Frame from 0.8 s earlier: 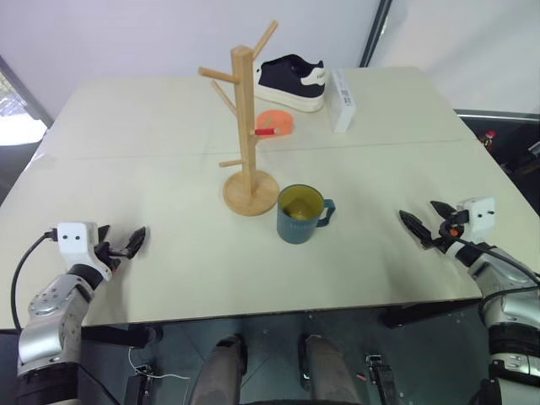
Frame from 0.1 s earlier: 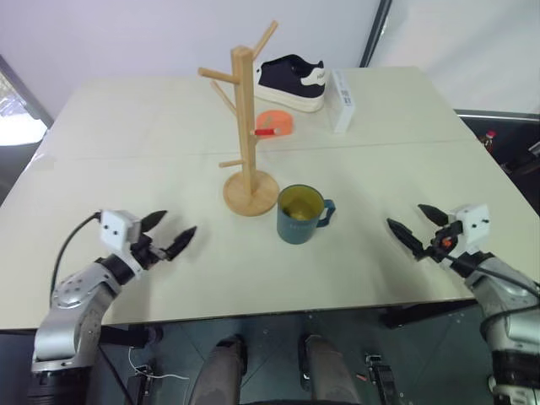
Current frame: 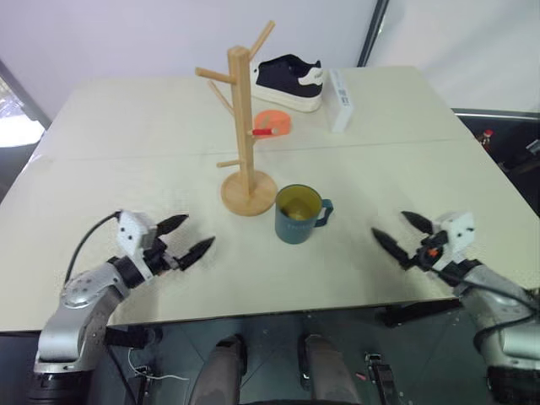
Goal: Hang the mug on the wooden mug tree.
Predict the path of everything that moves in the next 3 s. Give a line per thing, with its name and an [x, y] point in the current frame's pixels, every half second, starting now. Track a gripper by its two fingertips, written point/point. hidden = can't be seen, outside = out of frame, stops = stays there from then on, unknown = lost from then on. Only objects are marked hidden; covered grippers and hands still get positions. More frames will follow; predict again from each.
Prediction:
blue mug with yellow interior: [301, 213] [301, 213] [301, 213] [296, 197] [291, 180] [283, 166] [265, 164]
left gripper: [188, 215]/[215, 236] [218, 227]/[239, 259] [242, 237]/[258, 277] [224, 215]/[243, 252] [205, 193]/[228, 227] [192, 175]/[217, 207] [190, 169]/[217, 201]
right gripper: [371, 227]/[401, 212] [343, 225]/[373, 209] [319, 220]/[348, 203] [312, 191]/[331, 179] [305, 162]/[314, 154] [294, 139]/[295, 134] [273, 138]/[275, 134]

